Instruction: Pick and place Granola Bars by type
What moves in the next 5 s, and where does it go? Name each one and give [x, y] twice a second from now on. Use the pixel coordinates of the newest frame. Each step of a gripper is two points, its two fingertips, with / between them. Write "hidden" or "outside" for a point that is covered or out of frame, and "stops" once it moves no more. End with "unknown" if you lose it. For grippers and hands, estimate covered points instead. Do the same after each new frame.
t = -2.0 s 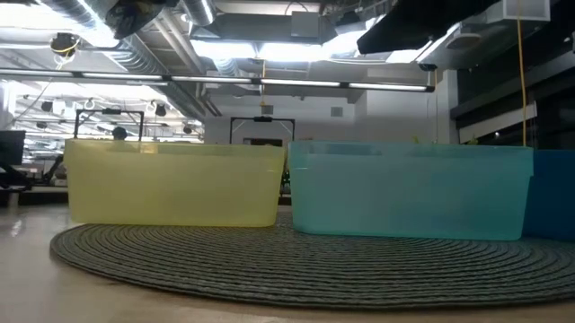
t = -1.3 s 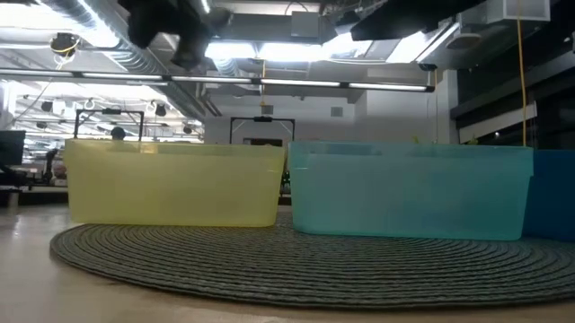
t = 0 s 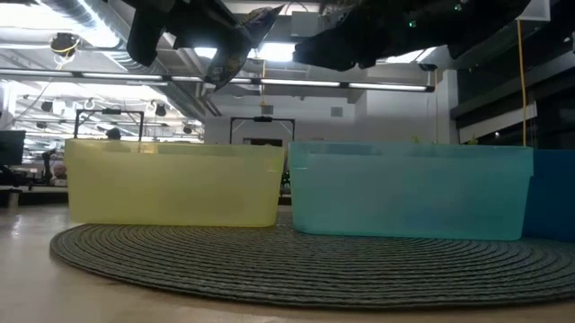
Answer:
granola bar in dark blue wrapper: [240, 45] [242, 42] [248, 38] [263, 37] [274, 38] [281, 39] [301, 47] [333, 52] [420, 65] [484, 100] hidden
robot's left gripper: [251, 39]/[250, 45] [254, 36]/[253, 41] [260, 34]/[258, 39] [275, 27]/[275, 31] [292, 27]/[292, 32] [288, 31]/[289, 36] [251, 15]/[255, 33] [221, 16]/[228, 34] [221, 20]/[228, 36] [224, 24]/[231, 40] [232, 29]/[238, 44]
robot's right gripper: [295, 50]/[292, 57] [286, 38]/[280, 51] outside/[274, 21] outside/[275, 11] outside/[277, 9] [284, 1]/[280, 8] [281, 16]/[279, 21] [328, 27]/[328, 30] [405, 24]/[405, 28] [468, 87]/[471, 89] [491, 143]/[494, 145]

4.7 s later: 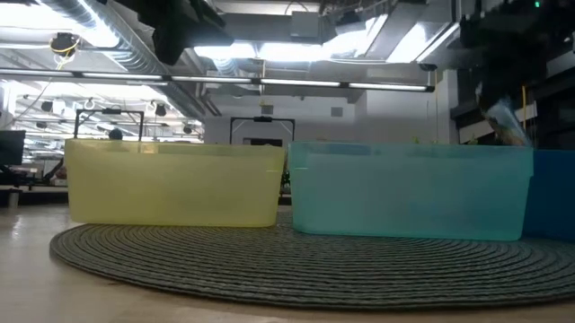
robot's left gripper: [224, 25]/[231, 41] [235, 31]/[242, 46] [237, 32]/[243, 45] [237, 32]/[243, 45] [231, 40]/[237, 54] [213, 57]/[219, 69] [178, 91]/[178, 100] [163, 132]/[161, 138] [142, 152]/[131, 159] [137, 182]/[125, 188] [137, 197]/[128, 203]
robot's right gripper: [483, 109]/[485, 111] [495, 157]/[498, 159] [485, 155]/[489, 159] [472, 144]/[483, 153] [393, 64]/[401, 74] [356, 53]/[361, 58] [348, 73]/[354, 75] [345, 65]/[351, 68] [344, 57]/[350, 62] [342, 50]/[347, 56] [342, 50]/[347, 56]

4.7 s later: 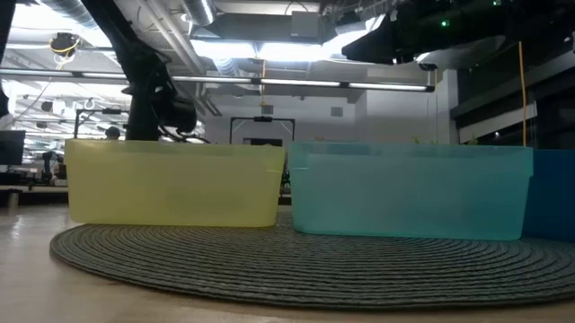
granola bar in red wrapper: hidden hidden hidden hidden [230, 57] [239, 10] [249, 3] [256, 4] [285, 22] [314, 39] [324, 79]
robot's left gripper: [136, 191]/[125, 197] [138, 197]/[130, 201] [145, 198]/[142, 200] [180, 163]/[178, 164] [238, 49]/[236, 48] [239, 3]/[236, 0] outside outside outside [322, 47]/[317, 46] [321, 94]/[317, 95]

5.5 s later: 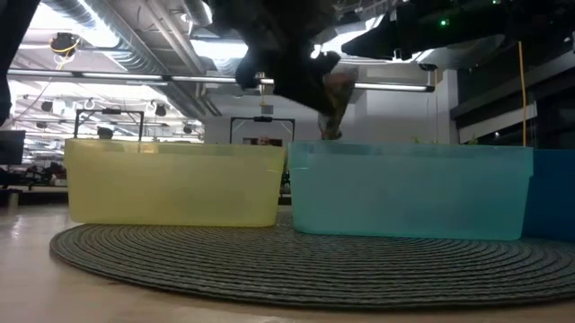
granola bar in red wrapper: [335, 106] [330, 158] [328, 187] [327, 200] [327, 204] hidden hidden hidden hidden hidden hidden
teal plastic bin: [410, 190] [410, 190] [404, 190] [395, 189] stops
robot's left gripper: [338, 111]/[333, 113] [341, 152]/[335, 155] [333, 180]/[326, 184] [330, 192]/[322, 195] [331, 191]/[320, 196] [339, 176]/[325, 183] [321, 155]/[308, 159] [294, 102]/[283, 103] [257, 20]/[253, 18] [235, 18]/[231, 15] [239, 81]/[237, 80]
robot's right gripper: [342, 47]/[347, 51] [342, 48]/[347, 51] [342, 49]/[347, 53] [342, 49]/[347, 53] [342, 49]/[347, 53] [342, 49]/[347, 53] [342, 51]/[347, 54] [342, 51]/[347, 55] [344, 44]/[344, 49] outside/[407, 6] outside/[421, 9]

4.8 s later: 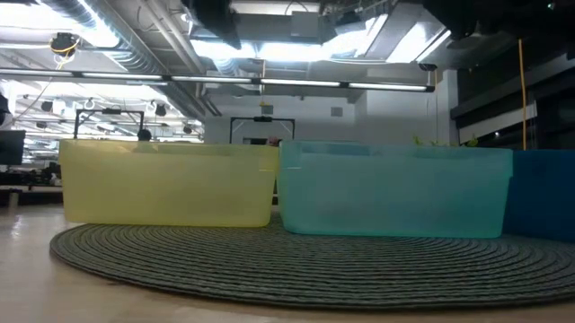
robot's left gripper: [238, 49]/[235, 46] [233, 125]/[231, 125] [220, 159]/[218, 159] [220, 182]/[216, 184] [225, 184]/[221, 185] [224, 194]/[218, 197] [227, 194]/[224, 196] [230, 194]/[228, 195] [230, 195]/[230, 195] [244, 165]/[244, 165] [266, 43]/[266, 43]
robot's right gripper: outside/[424, 1] [434, 6]/[415, 22] [433, 11]/[414, 27] [433, 14]/[414, 29] [433, 15]/[414, 30] [433, 18]/[414, 33] stops

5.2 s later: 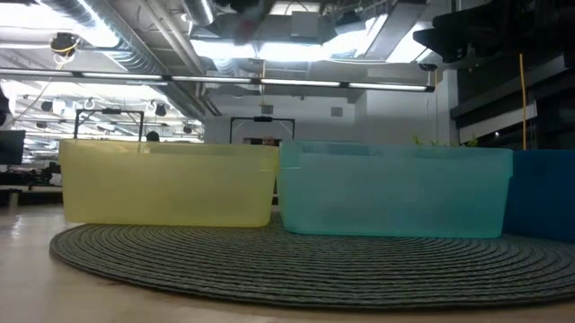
granola bar in light blue and red wrapper: [255, 13] hidden hidden [288, 0] [313, 38] [316, 92] [321, 125] [332, 134] [331, 160] [333, 184] [335, 202]
robot's left gripper: [260, 3]/[260, 3] outside outside outside [325, 23]/[325, 23] [316, 88]/[316, 88] [310, 130]/[310, 130] [332, 133]/[331, 133] [331, 154]/[331, 154] [333, 173]/[332, 173] [327, 189]/[323, 190]
robot's right gripper: [433, 22]/[414, 35] [433, 21]/[414, 34] [433, 16]/[414, 29] [433, 3]/[415, 17] [433, 4]/[415, 17] [433, 6]/[414, 19] [433, 7]/[414, 20] [430, 10]/[412, 23] stops

